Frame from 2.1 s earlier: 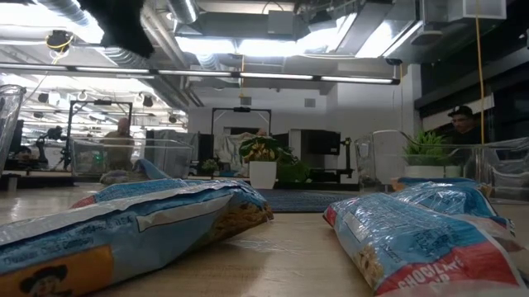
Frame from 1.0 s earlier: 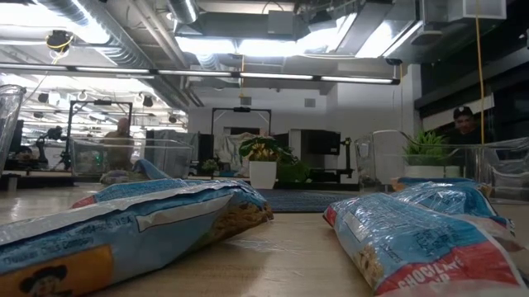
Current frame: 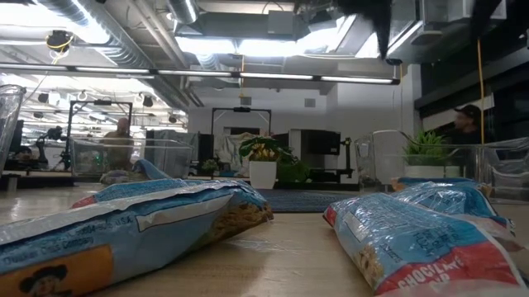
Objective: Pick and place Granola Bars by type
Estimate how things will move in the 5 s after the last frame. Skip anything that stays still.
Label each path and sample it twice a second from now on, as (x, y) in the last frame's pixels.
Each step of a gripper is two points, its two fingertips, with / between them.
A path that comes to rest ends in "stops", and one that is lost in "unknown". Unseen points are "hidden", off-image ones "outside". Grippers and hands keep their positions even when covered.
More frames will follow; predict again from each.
blue granola bar: (450, 210) (451, 212) (454, 216) (456, 205) (454, 169) (395, 76) hidden hidden hidden hidden hidden
robot's right gripper: (474, 40)/(385, 57) (412, 156)/(335, 158) (436, 216)/(357, 213) (414, 222)/(371, 219) (402, 211)/(396, 211) (380, 89)/(377, 91) (295, 9)/(293, 12) outside outside outside outside

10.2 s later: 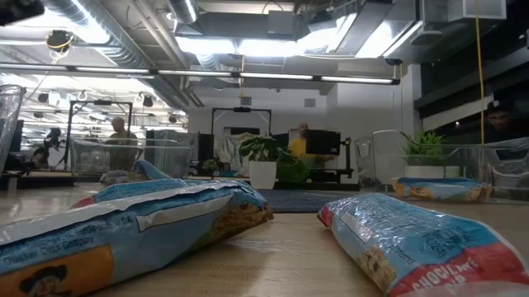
robot's right gripper: outside outside outside outside outside outside outside outside outside (425, 124)/(326, 118) (386, 218)/(316, 204)

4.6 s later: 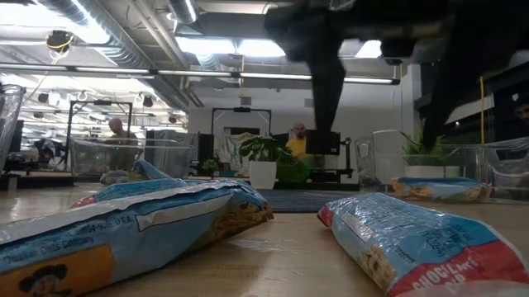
blue chocolate chip granola bar: (423, 247) (422, 247) (381, 160) (340, 74) (323, 31) (315, 8) (314, 9) (312, 2) hidden hidden hidden
robot's right gripper: (416, 148)/(320, 138) (383, 219)/(319, 206) (367, 215)/(356, 213) (349, 116)/(347, 116) (329, 30)/(329, 30) (337, 27)/(337, 27) (328, 27)/(328, 27) (304, 7)/(304, 7) outside outside outside

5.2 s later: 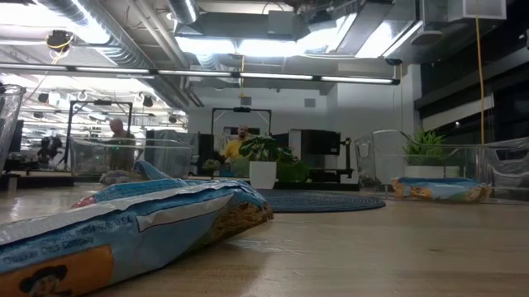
robot's right gripper: outside outside outside outside outside outside stops

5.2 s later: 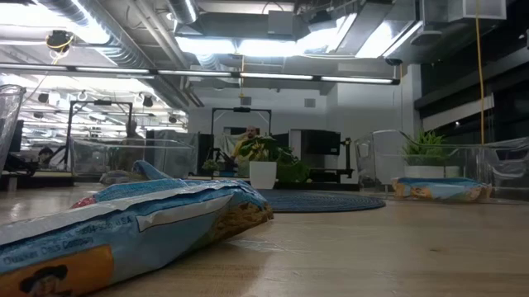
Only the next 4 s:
robot's left gripper: outside outside outside outside outside outside (187, 4)/outside stops
robot's right gripper: outside outside outside/(322, 6) (316, 0)/(320, 9) (316, 0)/(320, 8) outside outside outside outside/(291, 8)

